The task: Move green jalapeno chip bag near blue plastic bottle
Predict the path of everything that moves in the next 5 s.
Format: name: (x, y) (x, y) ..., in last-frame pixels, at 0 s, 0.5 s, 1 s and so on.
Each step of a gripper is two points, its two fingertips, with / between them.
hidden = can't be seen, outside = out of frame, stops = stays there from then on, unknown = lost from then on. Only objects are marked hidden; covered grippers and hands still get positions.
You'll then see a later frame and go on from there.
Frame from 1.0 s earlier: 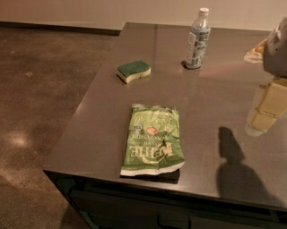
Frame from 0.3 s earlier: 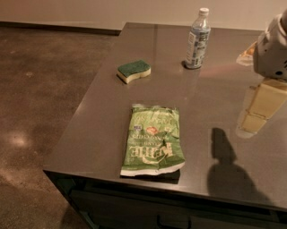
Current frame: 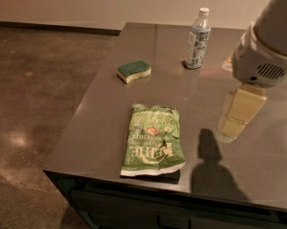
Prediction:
green jalapeno chip bag: (153, 140) (153, 140) (153, 140) (153, 140) (153, 140) (153, 140) (154, 139) (164, 125) (177, 108) (188, 92) (194, 82)
robot gripper: (224, 140)/(223, 67) (193, 146)/(200, 79) (163, 148)/(177, 91) (146, 150)/(164, 102) (136, 152)/(161, 109) (138, 148)/(162, 112) (146, 142)/(162, 117) (162, 126)/(168, 117) (178, 108)/(182, 102) (189, 93)/(193, 86) (194, 83)/(198, 77)

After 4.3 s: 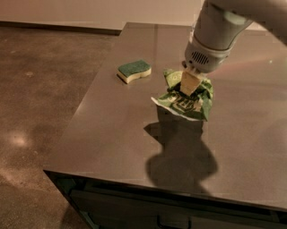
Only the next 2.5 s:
green jalapeno chip bag: (186, 95) (192, 86) (198, 76) (203, 69) (205, 70) (207, 70)
robot gripper: (187, 96)/(191, 89) (192, 86)/(196, 80) (198, 77)/(202, 71) (203, 70)/(206, 66) (205, 71)/(209, 66) (207, 72)/(210, 67)

